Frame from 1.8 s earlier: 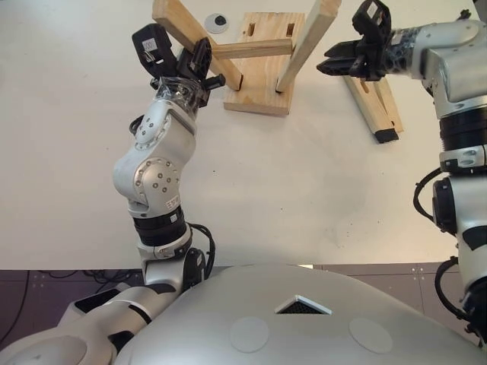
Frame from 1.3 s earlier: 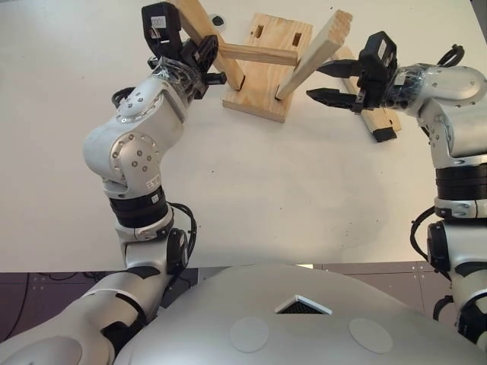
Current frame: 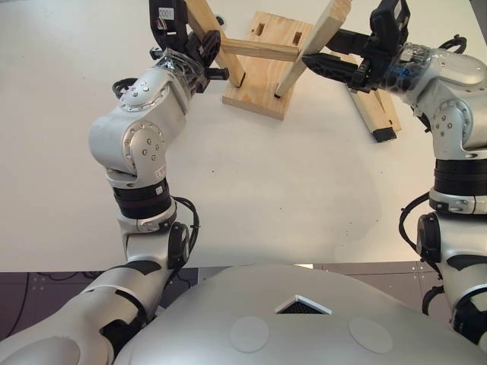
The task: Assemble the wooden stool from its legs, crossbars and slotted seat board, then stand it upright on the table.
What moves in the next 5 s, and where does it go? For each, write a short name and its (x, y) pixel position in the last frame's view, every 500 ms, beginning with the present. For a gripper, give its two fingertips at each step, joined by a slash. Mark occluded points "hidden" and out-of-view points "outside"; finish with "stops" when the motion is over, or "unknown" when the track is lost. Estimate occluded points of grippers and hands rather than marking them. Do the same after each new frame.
partly assembled wooden stool: (265, 52) (265, 54) (261, 49) (255, 38) (251, 38) (246, 38) (242, 38) (243, 36) (253, 34) stops
left gripper: (202, 25)/(218, 31) (207, 29)/(224, 33) (208, 27)/(224, 32) (205, 29)/(226, 33) (223, 16)/(244, 18) (239, 0)/(261, 1) (237, 2)/(254, 3) outside outside (200, 74)/(211, 75) (191, 74)/(201, 73)
right gripper: (301, 58)/(317, 36) (301, 60)/(318, 39) (299, 52)/(317, 31) (294, 40)/(313, 18) (289, 42)/(307, 19) (282, 43)/(301, 20) (278, 41)/(298, 19) (278, 36)/(297, 14) (291, 35)/(311, 14) (296, 41)/(315, 19) (285, 58)/(305, 34)

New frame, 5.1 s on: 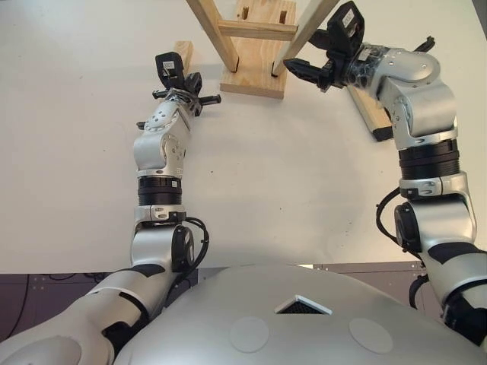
partly assembled wooden stool: (256, 34) (260, 29) (260, 30) (259, 32) (259, 32) (258, 29) (257, 26) (262, 26) (269, 26) (266, 34) (303, 64)
wooden leg marked 9: (364, 94) (364, 94) (364, 94) (364, 94) (364, 94) (364, 94) (364, 94) (364, 94) (364, 94) (364, 94) (379, 96)
left gripper: (189, 74)/(199, 73) (189, 75)/(198, 75) (180, 68)/(189, 67) (172, 62)/(180, 60) (173, 52)/(181, 51) (212, 30)/(221, 30) (252, 9)/(262, 9) (240, 5)/(250, 5) (215, 5)/(225, 5) (211, 12)/(219, 14) (245, 0)/(255, 0)
right gripper: (283, 62)/(303, 36) (279, 63)/(301, 48) (290, 69)/(306, 57) (300, 75)/(310, 66) (309, 73)/(315, 68) (311, 41)/(320, 37) (313, 10)/(325, 6) (319, 2)/(332, 0) (326, 0)/(339, 0) (323, 11)/(332, 6) (196, 124)/(196, 119)

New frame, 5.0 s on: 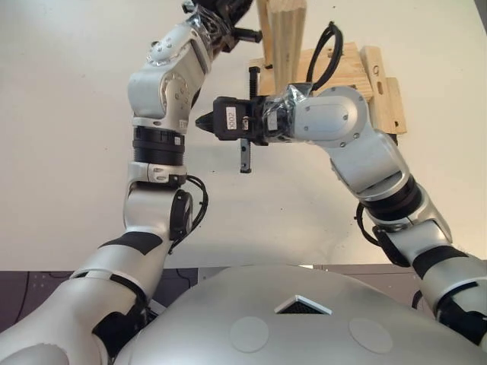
partly assembled wooden stool: (303, 64) (304, 64) (304, 64) (294, 62) (287, 60) (283, 63) (244, 79) (217, 87) (222, 83) (251, 76) (266, 75)
wooden leg marked 9: (379, 96) (384, 96) (389, 97) stops
left gripper: (245, 0)/(255, 0) (239, 47)/(247, 48) (234, 94)/(240, 97) (248, 114)/(252, 117) (235, 105)/(240, 108) (248, 99)/(252, 102) (231, 86)/(236, 89) (194, 95)/(200, 98) (185, 104)/(190, 107) (213, 92)/(218, 96) (219, 84)/(224, 87)
right gripper: (196, 124)/(196, 119) (262, 110)/(263, 105) (329, 96)/(330, 90) (294, 124)/(295, 120) (309, 72)/(310, 68) (329, 57)/(331, 52) (275, 113)/(277, 109) (266, 114)/(268, 109) (281, 97)/(284, 93) (285, 101)/(288, 96) (381, 78)/(386, 73)

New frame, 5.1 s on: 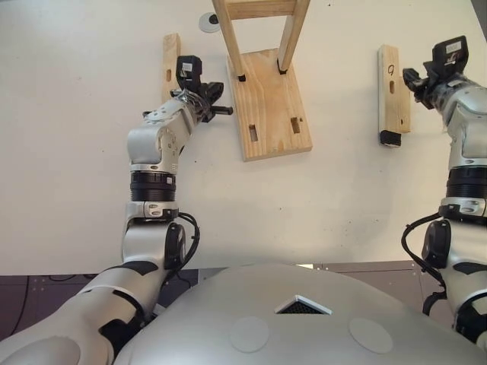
wooden leg marked 9: (390, 97) (390, 97) (375, 97) (361, 97) (357, 98) (353, 100) stops
short wooden crossbar: (404, 105) (404, 105) (392, 102) (381, 100) (380, 100) (379, 100) hidden hidden hidden hidden hidden
left gripper: (218, 82)/(224, 84) (205, 52)/(212, 54) (206, 54)/(212, 56) (206, 55)/(213, 56) (203, 49)/(209, 51) (188, 28)/(195, 30) outside outside outside outside outside
right gripper: (403, 73)/(409, 68) (411, 85)/(416, 81) (389, 86)/(395, 82) (370, 87)/(376, 84) (376, 95)/(397, 86) (375, 106)/(390, 99) (352, 22)/(367, 20) (308, 0)/(324, 0) (280, 0)/(300, 0) (274, 9)/(301, 1) (245, 48)/(276, 8)

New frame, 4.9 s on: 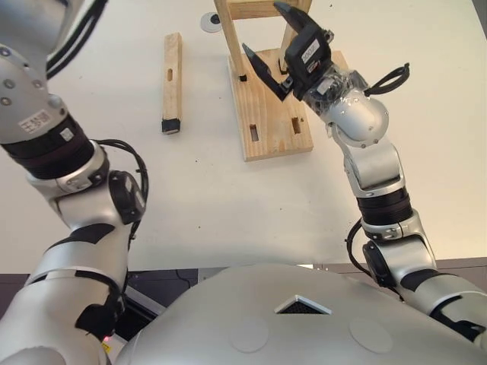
unmarked slotted wooden leg: (172, 83) (172, 83) (172, 83) (170, 86) (163, 96) (155, 106) stops
short wooden crossbar: hidden hidden (125, 44) (145, 48) (146, 61) (138, 76) (142, 85) (178, 119) (187, 126) stops
left gripper: outside outside (85, 19)/(92, 13) (114, 21)/(123, 17) (125, 33)/(136, 33) (115, 52)/(127, 53) (112, 66)/(125, 67) (133, 95)/(153, 99) (144, 76)/(161, 91) (184, 103)/(175, 128) (205, 124)/(183, 151)
right gripper: (243, 43)/(274, 3) (255, 66)/(286, 28) (265, 85)/(295, 48) (265, 87)/(294, 50) (265, 87)/(294, 50) (267, 91)/(295, 56) (267, 95)/(296, 60) (268, 96)/(297, 62) (268, 96)/(297, 62) (265, 91)/(295, 59) (263, 90)/(294, 59)

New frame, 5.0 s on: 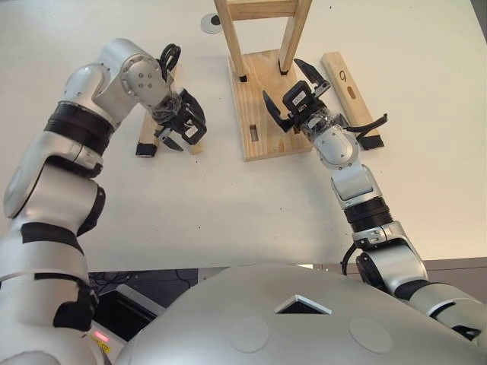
unmarked slotted wooden leg: (157, 105) (157, 105) (157, 106) (142, 108) (142, 108) (154, 109) (158, 109) stops
short wooden crossbar: (187, 126) (186, 127) (183, 129) (145, 32) (101, 87) (125, 52) (161, 17) (200, 3) (216, 2) hidden hidden
left gripper: (205, 124)/(183, 151) (196, 130)/(181, 143) (190, 134)/(178, 142) (166, 8)/(177, 29) (97, 80)/(114, 86) (113, 26)/(129, 25) (144, 2)/(161, 0) (178, 0)/(194, 0) (188, 0)/(204, 0) (208, 0)/(225, 0) (221, 0)/(237, 0)
right gripper: (263, 90)/(294, 59) (259, 91)/(291, 61) (258, 94)/(288, 63) (271, 97)/(302, 68) (263, 97)/(293, 66) (267, 85)/(301, 60) (210, 67)/(246, 39) (192, 34)/(224, 14) (203, 13)/(227, 2) (226, 2)/(243, 0) (250, 11)/(265, 8)

